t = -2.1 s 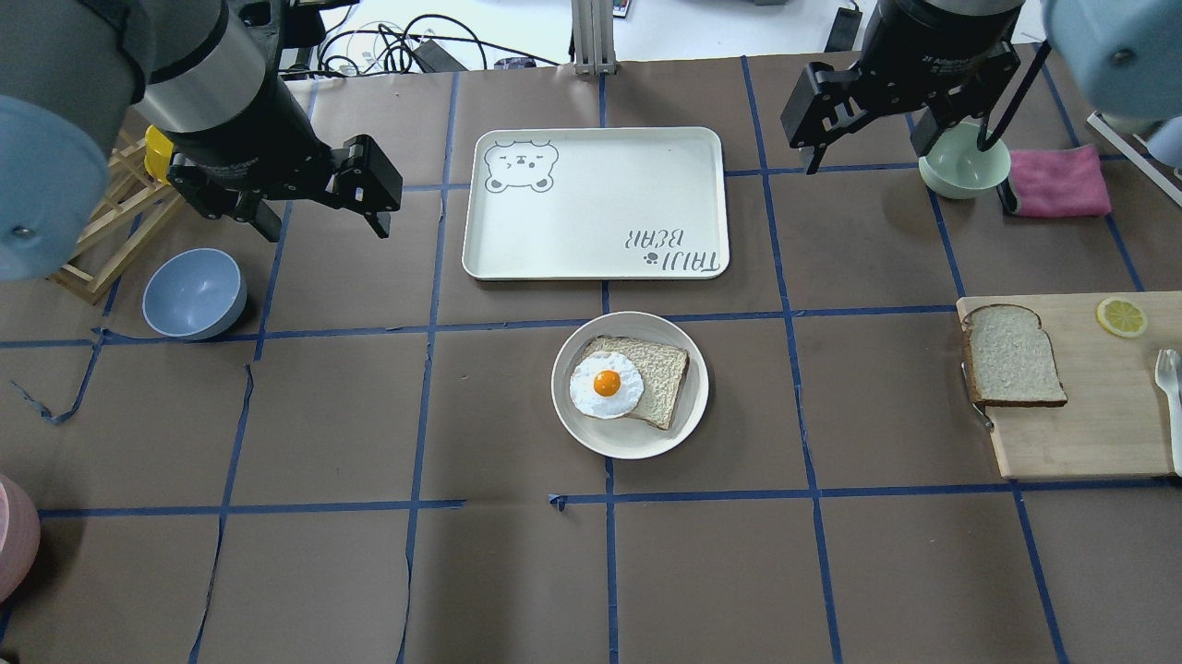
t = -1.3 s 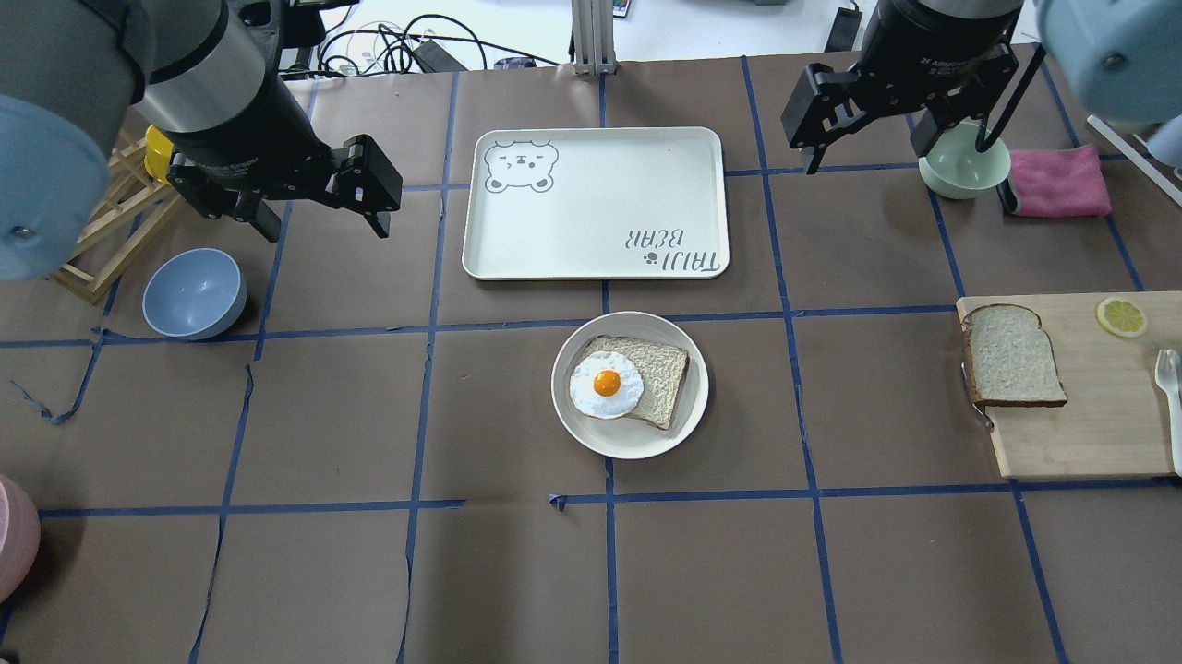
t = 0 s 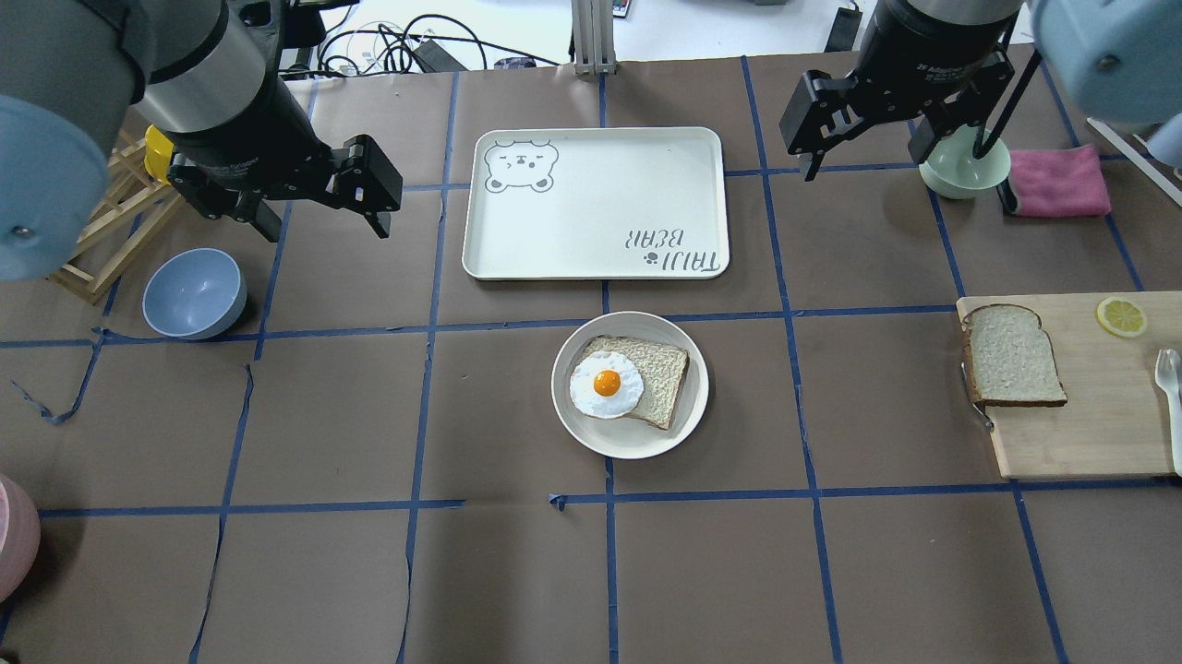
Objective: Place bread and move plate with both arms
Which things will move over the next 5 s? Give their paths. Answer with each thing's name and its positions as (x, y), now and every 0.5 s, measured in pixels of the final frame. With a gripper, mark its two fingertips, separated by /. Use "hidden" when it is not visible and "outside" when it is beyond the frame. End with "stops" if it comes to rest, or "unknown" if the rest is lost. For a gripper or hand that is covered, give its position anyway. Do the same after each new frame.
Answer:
robot's right gripper: (809, 171)/(910, 157) (810, 171)/(911, 159) (844, 204)/(941, 198) (911, 261)/(1004, 258) (948, 332)/(1033, 331) (944, 360)/(1021, 356) (947, 366)/(1008, 362) (954, 370)/(1009, 367) (964, 373)/(999, 371) (972, 373)/(987, 372) (978, 366)/(985, 366)

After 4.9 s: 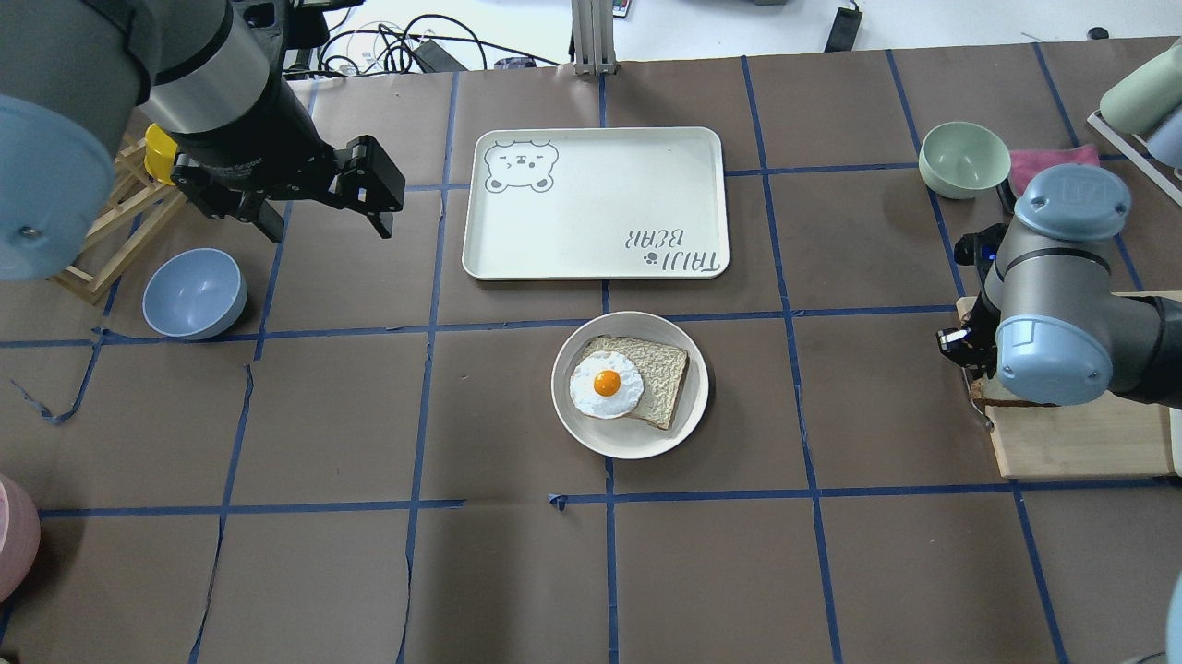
dark-crusted bread slice: (1014, 358) (1013, 336) (967, 315) (836, 317) (715, 338) hidden (626, 365) stops
robot's left gripper: (284, 234)/(384, 228) (285, 234)/(384, 229) (284, 234)/(384, 229) (283, 234)/(383, 229) (283, 234)/(383, 229) (283, 233)/(383, 228) (284, 233)/(383, 227) (283, 232)/(383, 227) (282, 232)/(382, 227) (289, 227)/(386, 224) (355, 274)/(438, 265)
robot's right gripper: (978, 369)/(984, 369) (973, 341)/(980, 341) (931, 305)/(938, 305) (806, 307)/(813, 307) (656, 356)/(662, 356) (608, 386)/(614, 387) (599, 377)/(605, 378) (601, 370)/(611, 372) (593, 317)/(648, 331) (643, 246)/(724, 256) (793, 182)/(890, 173)

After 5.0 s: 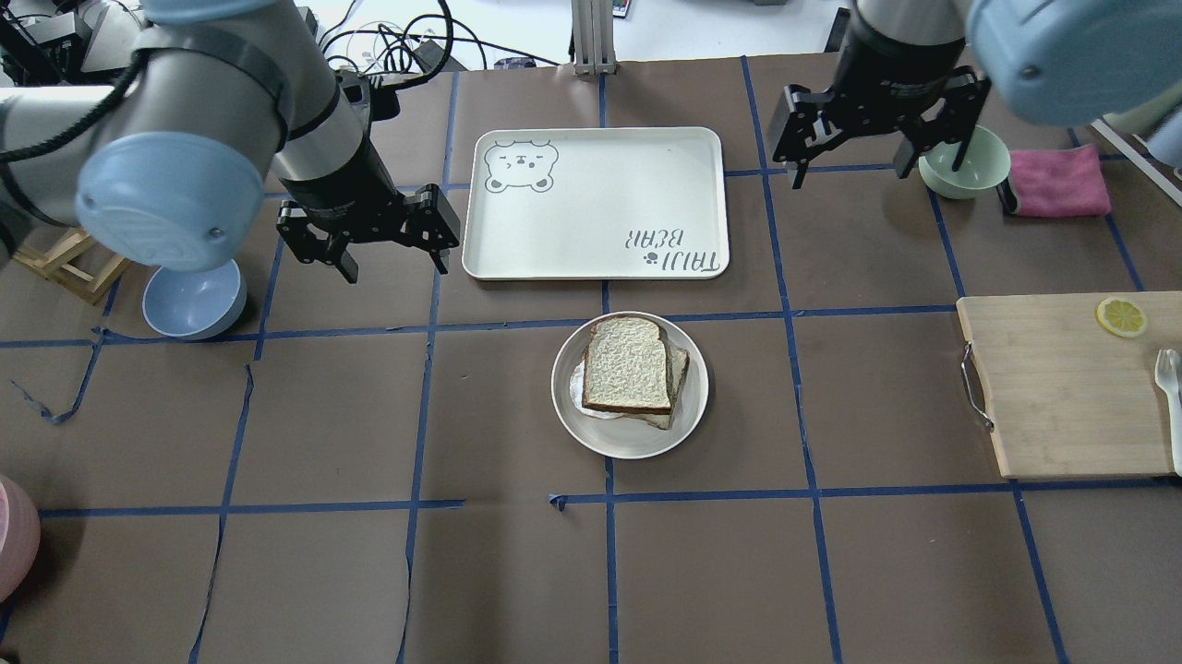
dark-crusted bread slice: (626, 365) (626, 365) (626, 365) (626, 365) (629, 363) (626, 365) (610, 328) (596, 275) (591, 208) (589, 178) (587, 181)
round white plate: (630, 384) (630, 384) (630, 384) (630, 384) (630, 384) (628, 385) (613, 348) (599, 296) (593, 227) (591, 196) (590, 199)
pale bread slice: (635, 382) (635, 382) (635, 382) (635, 382) (635, 382) (635, 384) (620, 347) (607, 296) (602, 227) (600, 196) (598, 197)
fried egg: (606, 384) (606, 384) (606, 384) (606, 384) (609, 384) (608, 384) (593, 345) (580, 293) (575, 226) (574, 196) (573, 198)
robot's left gripper: (359, 278)/(442, 268) (440, 342)/(511, 327) (482, 392)/(549, 377) (501, 416)/(564, 401) (537, 420)/(575, 408) (553, 414)/(568, 409) (543, 389)/(547, 388) (526, 314)/(529, 313) (524, 243)/(527, 242) (526, 219)/(529, 218) (523, 223)/(528, 220)
robot's right gripper: (799, 179)/(896, 170) (837, 183)/(935, 167) (858, 195)/(954, 173) stops

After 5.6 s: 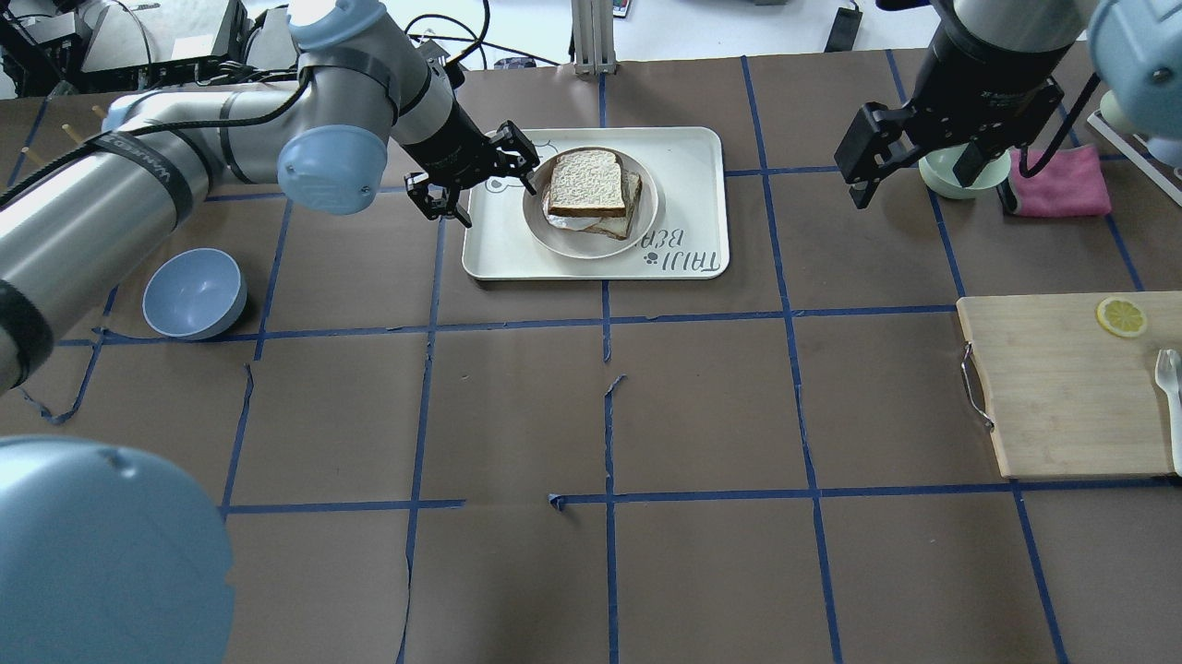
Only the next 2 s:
robot's left gripper: (468, 220)/(525, 190) (401, 253)/(481, 223) (294, 283)/(396, 269) (277, 238)/(379, 233) (278, 224)/(379, 218)
robot's right gripper: (860, 199)/(956, 180) (860, 199)/(956, 180) (860, 198)/(956, 179) (852, 191)/(949, 171) (821, 192)/(918, 174)

